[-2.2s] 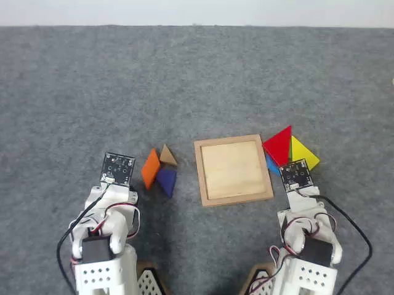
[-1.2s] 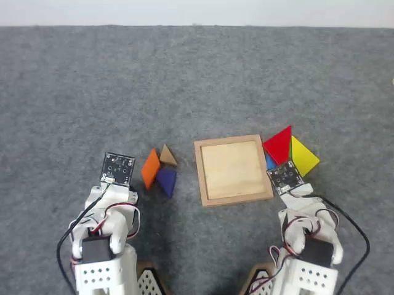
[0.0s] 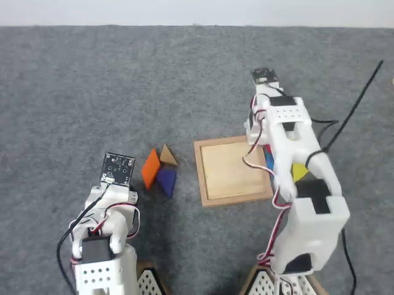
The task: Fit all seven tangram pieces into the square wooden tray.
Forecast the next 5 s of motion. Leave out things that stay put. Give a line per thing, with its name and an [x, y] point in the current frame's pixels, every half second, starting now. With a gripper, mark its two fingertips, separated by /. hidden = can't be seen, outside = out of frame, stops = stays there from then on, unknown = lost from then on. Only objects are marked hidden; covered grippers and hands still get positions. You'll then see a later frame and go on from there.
red large triangle: [280, 147] [295, 145] hidden [301, 139] [234, 146] [224, 153] [227, 157] [228, 157] [228, 157] [228, 157] [225, 159]
yellow large triangle: [302, 159] [314, 162] [324, 163] stops
right gripper: [266, 141]/[275, 138] [284, 143]/[299, 141] [298, 139]/[311, 139] [295, 131]/[308, 131] [234, 146]/[241, 138] [224, 156]/[228, 144] [226, 161]/[229, 149] [226, 158]/[229, 146] [226, 154]/[230, 141] [225, 149]/[230, 136] [243, 147]/[249, 140]

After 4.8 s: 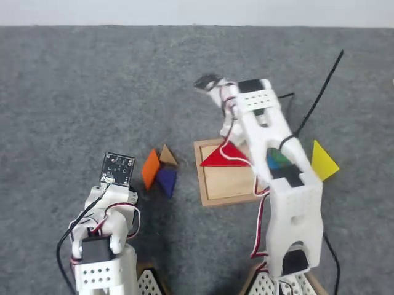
red large triangle: [228, 157] [220, 161] [219, 165] [221, 164] [220, 164] [199, 179] [206, 183] [232, 175] [237, 170] [235, 170] [224, 170]
square wooden tray: [233, 170] [219, 173] [217, 175] [217, 175] [217, 175] [194, 190] [202, 192] [230, 182] [238, 177] [236, 177] [226, 177]
green square: [284, 152] [284, 152] [284, 152] hidden hidden [284, 152] [291, 150] hidden [304, 138] stops
light blue small triangle: [273, 166] [273, 166] hidden hidden hidden [271, 167] hidden hidden hidden hidden [287, 148]
orange parallelogram: [150, 168] [150, 168] [143, 171] [143, 171] [143, 171] [135, 170] stops
dark purple triangle: [167, 181] [167, 181] [163, 180] [163, 180] [163, 180] [148, 172] [145, 171] stops
right gripper: [244, 143]/[250, 134] [241, 155]/[247, 148] [230, 170]/[236, 164] [243, 165]/[249, 161] [243, 162]/[248, 158] [216, 186]/[221, 181] [236, 181]/[241, 176] [262, 157]/[268, 152] [248, 151]/[253, 147] [247, 172]/[253, 168] [240, 175]/[245, 170]

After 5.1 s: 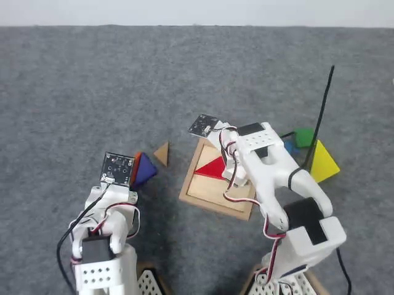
red large triangle: [222, 170] [214, 169] hidden [210, 174] hidden [215, 175] [215, 175] [211, 171] [194, 158] [186, 157] [200, 164]
square wooden tray: [224, 177] [216, 176] [206, 171] [206, 171] [206, 171] [206, 171] [206, 171] [205, 170] [200, 166] [199, 165] [215, 171]
right gripper: [238, 176]/[243, 170] [232, 174]/[237, 169] [206, 186]/[211, 181] [201, 173]/[206, 168] [190, 174]/[195, 169] [211, 154]/[216, 150] [224, 169]/[230, 165] [220, 181]/[225, 176] [200, 171]/[205, 166] [187, 178]/[192, 172] [217, 170]/[223, 165]

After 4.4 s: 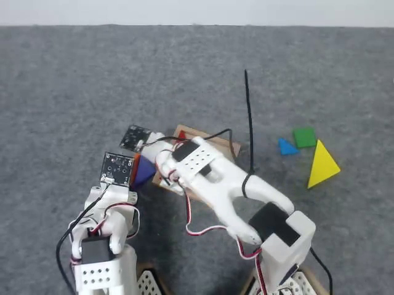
red large triangle: [183, 155] [197, 163] [211, 170] [222, 175] stops
yellow large triangle: [323, 165] [323, 165] [323, 165] [323, 165] [323, 165] [323, 166] [323, 169] [322, 175] [319, 185] stops
square wooden tray: [196, 163] [212, 170] [227, 176] [239, 181] stops
right gripper: [181, 179]/[186, 174] [211, 172]/[216, 167] [242, 165]/[247, 159] [272, 152]/[277, 147] [304, 159]/[316, 157] [315, 156]/[333, 158] [316, 159]/[333, 160] [313, 168]/[331, 171] [308, 182]/[328, 185] [308, 185]/[328, 188] [310, 181]/[327, 186]

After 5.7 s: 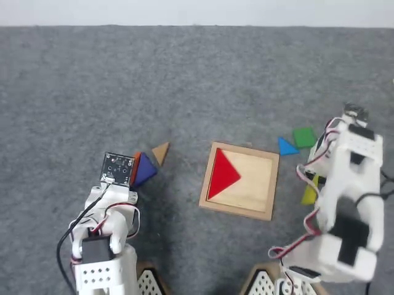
yellow large triangle: [318, 188] [287, 166] [253, 159] [244, 162] [244, 160] [243, 161] [238, 175] [238, 176] [238, 171] stops
right gripper: [314, 179]/[325, 183] [279, 155]/[290, 155] [243, 151]/[252, 146] [234, 158]/[242, 150] [234, 159]/[242, 151] [237, 158]/[245, 148] [246, 153]/[254, 145] [247, 177]/[254, 171] [248, 170]/[254, 166] [248, 179]/[254, 175] [240, 175]/[247, 171]

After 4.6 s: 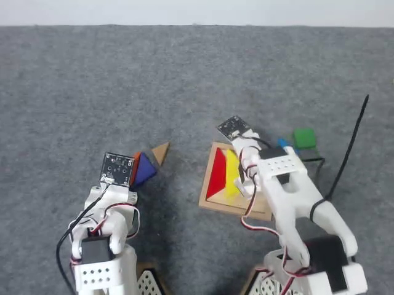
yellow large triangle: [237, 173] [235, 172] [233, 171] [230, 170] [233, 169] [236, 168] [239, 168] [241, 167] [242, 165] [244, 161] [244, 161]
right gripper: [247, 182]/[254, 178] [239, 173]/[245, 169] [230, 164]/[236, 160] [221, 155]/[227, 151] [234, 154]/[241, 150] [248, 152]/[254, 149] [251, 156]/[258, 153] [241, 168]/[248, 166] [242, 171]/[249, 168] [257, 166]/[264, 164] [269, 183]/[276, 181]

